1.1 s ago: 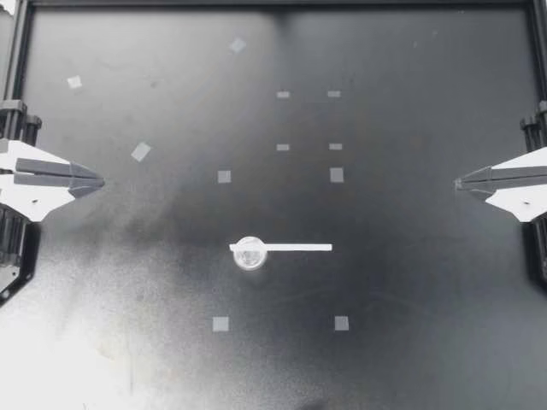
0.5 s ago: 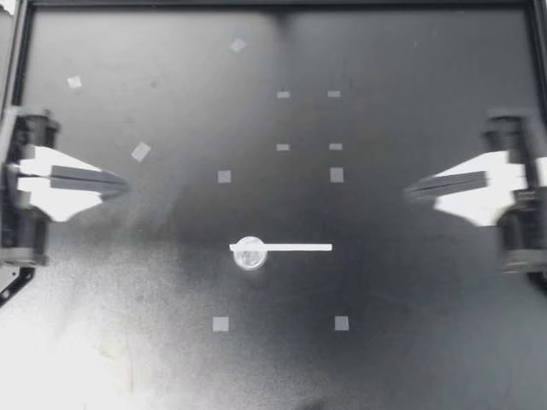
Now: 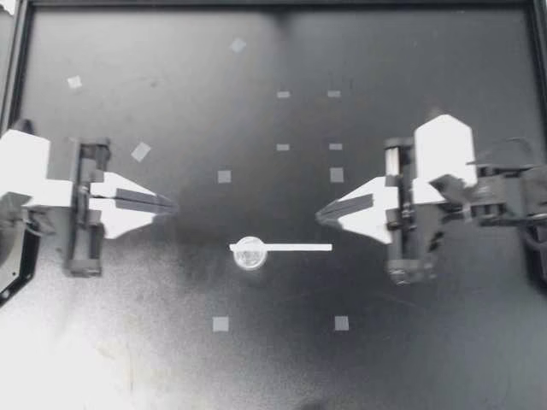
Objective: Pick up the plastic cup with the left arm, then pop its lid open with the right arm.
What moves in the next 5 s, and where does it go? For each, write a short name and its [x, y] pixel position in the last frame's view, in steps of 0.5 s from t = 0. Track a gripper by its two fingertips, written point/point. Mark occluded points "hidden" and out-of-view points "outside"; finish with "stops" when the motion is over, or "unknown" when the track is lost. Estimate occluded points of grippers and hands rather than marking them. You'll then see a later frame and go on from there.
clear plastic cup: [250, 254] [250, 254] [250, 254] [250, 254] [250, 254] [250, 254] [252, 253] [254, 252] [255, 251] [256, 237] [261, 220]
clear plastic lid: [250, 253] [250, 253] [250, 253] [250, 253] [250, 253] [250, 253] [255, 252] [260, 250] [262, 250] [263, 237] [265, 219]
robot's left gripper: [165, 205]/[165, 206] [190, 206]/[190, 235] [209, 211]/[210, 255] [223, 228]/[223, 271] [232, 230]/[232, 273] [242, 232]/[242, 275] [248, 232]/[248, 275] [250, 234]/[251, 274] [252, 245]/[252, 262] [253, 227]/[252, 247] [257, 206]/[258, 229]
robot's right gripper: [328, 212]/[328, 212] [297, 228]/[297, 228] [279, 235]/[279, 235] [269, 239]/[269, 239] [264, 241]/[264, 241] [262, 242]/[262, 242] [269, 244]/[269, 244] [272, 245]/[272, 245] [272, 246]/[272, 246] [299, 242]/[307, 217] [311, 233]/[295, 221]

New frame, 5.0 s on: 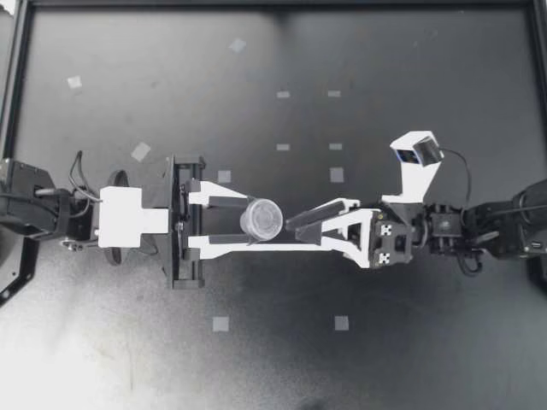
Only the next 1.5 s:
clear plastic lid: [265, 219] [310, 318] hidden hidden
robot's right gripper: [311, 233]/[295, 221] [363, 263]/[310, 235] [343, 247]/[321, 201] [341, 247]/[332, 177]

